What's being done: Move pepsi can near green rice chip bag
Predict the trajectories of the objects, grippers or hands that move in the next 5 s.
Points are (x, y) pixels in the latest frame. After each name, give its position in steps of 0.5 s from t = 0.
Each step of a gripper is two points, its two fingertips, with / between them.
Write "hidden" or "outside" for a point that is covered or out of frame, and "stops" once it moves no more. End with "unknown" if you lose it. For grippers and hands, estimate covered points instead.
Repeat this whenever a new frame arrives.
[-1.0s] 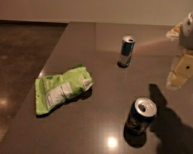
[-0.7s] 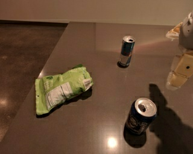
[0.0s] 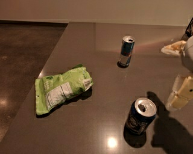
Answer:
dark blue pepsi can: (141, 116) (141, 116) (141, 116) (140, 115) (138, 112) (134, 104) (127, 97) (119, 90) (111, 82) (105, 84) (103, 83)
robot gripper: (162, 50)/(169, 108) (151, 60)/(162, 123) (140, 70)/(156, 136) (133, 79)/(148, 136) (130, 94)/(137, 123) (127, 87)/(132, 114) (120, 80)/(124, 105) (113, 73)/(115, 97) (106, 66)/(106, 88) (98, 71)/(99, 90) (99, 63)/(98, 95)

